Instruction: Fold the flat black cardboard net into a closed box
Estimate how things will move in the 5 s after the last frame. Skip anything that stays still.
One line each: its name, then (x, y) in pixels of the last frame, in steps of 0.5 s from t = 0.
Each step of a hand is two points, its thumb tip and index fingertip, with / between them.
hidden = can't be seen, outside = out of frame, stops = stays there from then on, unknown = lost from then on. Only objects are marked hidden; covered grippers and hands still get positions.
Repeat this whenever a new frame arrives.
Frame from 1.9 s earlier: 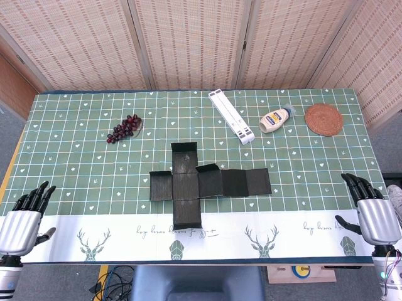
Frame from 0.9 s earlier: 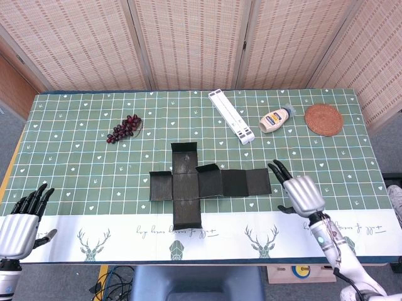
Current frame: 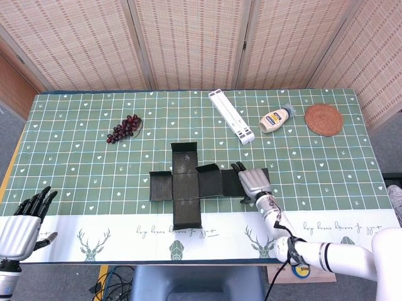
left hand: (57, 233)/(57, 192) (57, 234)/(58, 193) (59, 230)/(61, 191) (104, 202)/(110, 181) (127, 195)/(144, 163) (131, 197)/(150, 162) (143, 199)/(161, 163) (158, 203)/(169, 163) (169, 209)/(179, 168) (176, 214)/(185, 172) (180, 216)/(189, 176)
right hand: (241, 202)/(231, 165) (236, 199)/(227, 164) (231, 195)/(221, 165) (228, 190)/(219, 159) (227, 190)/(215, 159) (229, 189)/(215, 159) (227, 189)/(214, 158) (224, 189)/(209, 160) (216, 188)/(201, 163) (211, 189)/(196, 168) (208, 191)/(191, 174)

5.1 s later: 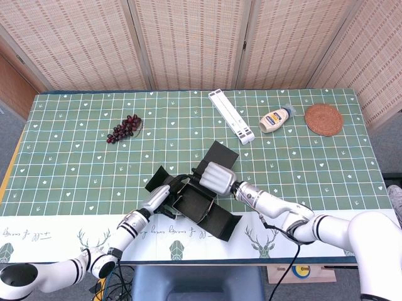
black cardboard box net: (199, 192) (199, 196) (200, 197) (197, 194) (189, 188) (170, 174) (167, 164) (167, 163) (164, 165) (166, 168) (169, 175)
left hand: (181, 217)/(190, 177) (185, 224)/(187, 186) (186, 227)/(187, 192) (184, 224)/(183, 189) (176, 218)/(173, 183) (163, 205)/(154, 172) (161, 195)/(148, 163) (161, 192)/(148, 160) (158, 193)/(146, 161) (161, 203)/(155, 166) (162, 211)/(161, 174)
right hand: (207, 192)/(190, 175) (205, 196)/(185, 181) (205, 198)/(185, 182) (208, 199)/(182, 179) (213, 199)/(186, 176) (240, 191)/(222, 163) (240, 194)/(224, 160) (223, 192)/(208, 158) (210, 190)/(194, 157) (199, 190)/(180, 163) (187, 196)/(165, 173)

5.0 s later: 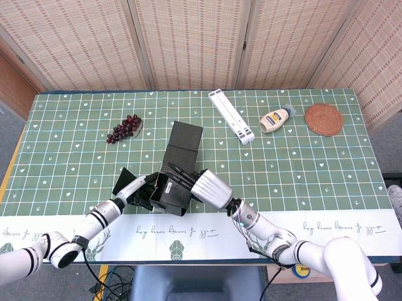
black cardboard box net: (169, 175) (174, 184) (174, 185) (175, 186) (175, 186) (176, 187) (178, 187) stops
left hand: (162, 211)/(161, 174) (165, 219)/(166, 183) (166, 220)/(166, 183) (167, 221)/(167, 183) (167, 221)/(168, 183) (168, 222)/(168, 184) (169, 223)/(169, 185) (170, 223)/(171, 187) (171, 225)/(172, 189) (172, 227)/(172, 190) (171, 225)/(173, 185)
right hand: (187, 196)/(165, 173) (183, 203)/(163, 186) (182, 206)/(161, 191) (184, 207)/(163, 194) (184, 209)/(165, 197) (185, 211)/(169, 200) (187, 213)/(172, 202) (188, 216)/(176, 207) (190, 218)/(182, 212) (191, 219)/(184, 213) (194, 216)/(176, 207)

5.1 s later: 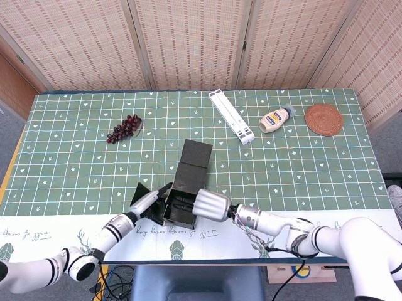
black cardboard box net: (179, 188) (180, 189) (177, 189) (167, 189) (163, 191) (163, 191) (161, 190) (160, 179) (181, 156) (189, 154) (188, 159)
left hand: (171, 224)/(173, 184) (161, 218)/(167, 175) (150, 209)/(150, 164) (141, 208)/(140, 163) (138, 206)/(135, 161) (138, 207)/(135, 161) (133, 204)/(128, 159) (124, 196)/(114, 150) (111, 182)/(90, 139) (125, 185)/(111, 143) (150, 191)/(143, 147)
right hand: (194, 216)/(173, 206) (210, 208)/(187, 194) (221, 206)/(199, 188) (204, 198)/(183, 177) (211, 209)/(193, 173) (199, 216)/(190, 177) (187, 215)/(181, 177) (182, 207)/(183, 172) (194, 191)/(206, 157) (199, 193)/(213, 160) (198, 198)/(211, 165)

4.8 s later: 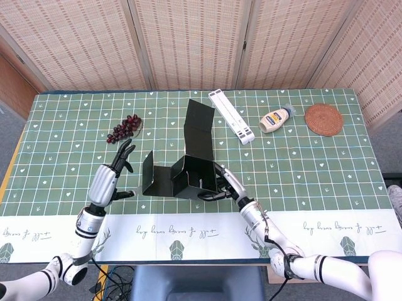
black cardboard box net: (188, 157) (188, 161) (189, 160) (188, 160) (184, 162) (181, 164) (180, 162) (178, 166) (179, 168) stops
left hand: (144, 189)/(135, 146) (159, 195)/(154, 148) (169, 194)/(174, 159) (171, 193)/(183, 172) (170, 196)/(184, 176) (168, 198)/(180, 176) (165, 199)/(175, 178) (166, 204)/(173, 187) (169, 209)/(181, 193) stops
right hand: (199, 196)/(212, 163) (196, 200)/(210, 167) (195, 201)/(208, 167) (193, 201)/(205, 167) (190, 202)/(200, 167) (188, 202)/(197, 167) (187, 199)/(197, 166) (187, 202)/(193, 169) (187, 206)/(194, 172) stops

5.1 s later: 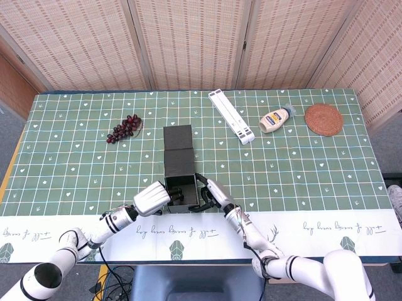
black cardboard box net: (180, 170) (185, 166) (179, 166) (180, 171) (180, 171) (180, 171) (180, 171) (182, 172) (188, 180) (196, 193) (192, 211)
left hand: (170, 209)/(182, 194) (167, 209)/(184, 182) (155, 203)/(164, 167) (155, 213)/(160, 171) (153, 216)/(153, 175) (163, 213)/(161, 172) (171, 211)/(165, 172) (172, 212)/(166, 176) (174, 223)/(170, 184) (179, 231)/(178, 191) (180, 226)/(177, 187)
right hand: (188, 209)/(195, 174) (193, 206)/(201, 171) (187, 204)/(193, 170) (190, 213)/(195, 173) (210, 198)/(210, 152) (226, 186)/(232, 138) (232, 186)/(238, 140) (228, 190)/(234, 151) (214, 193)/(218, 156) (194, 190)/(195, 157) (173, 185)/(172, 164)

